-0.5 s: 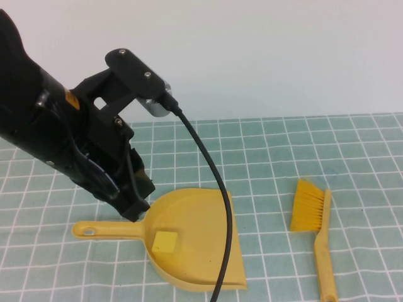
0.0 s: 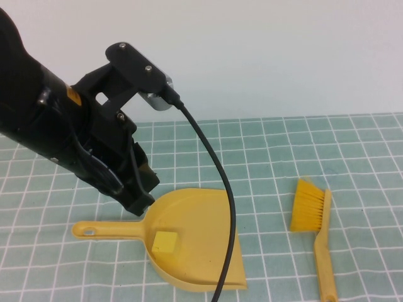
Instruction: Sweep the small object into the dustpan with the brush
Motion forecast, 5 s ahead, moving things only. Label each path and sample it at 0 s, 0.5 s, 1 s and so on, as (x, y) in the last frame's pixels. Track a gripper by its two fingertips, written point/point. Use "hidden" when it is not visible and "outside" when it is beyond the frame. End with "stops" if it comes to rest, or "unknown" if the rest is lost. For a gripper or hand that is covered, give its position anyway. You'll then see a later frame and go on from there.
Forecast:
robot's left gripper: (143, 182)/(143, 182) (143, 182)/(143, 182) (127, 95)/(127, 95) (75, 21)/(75, 21) outside outside outside outside stops

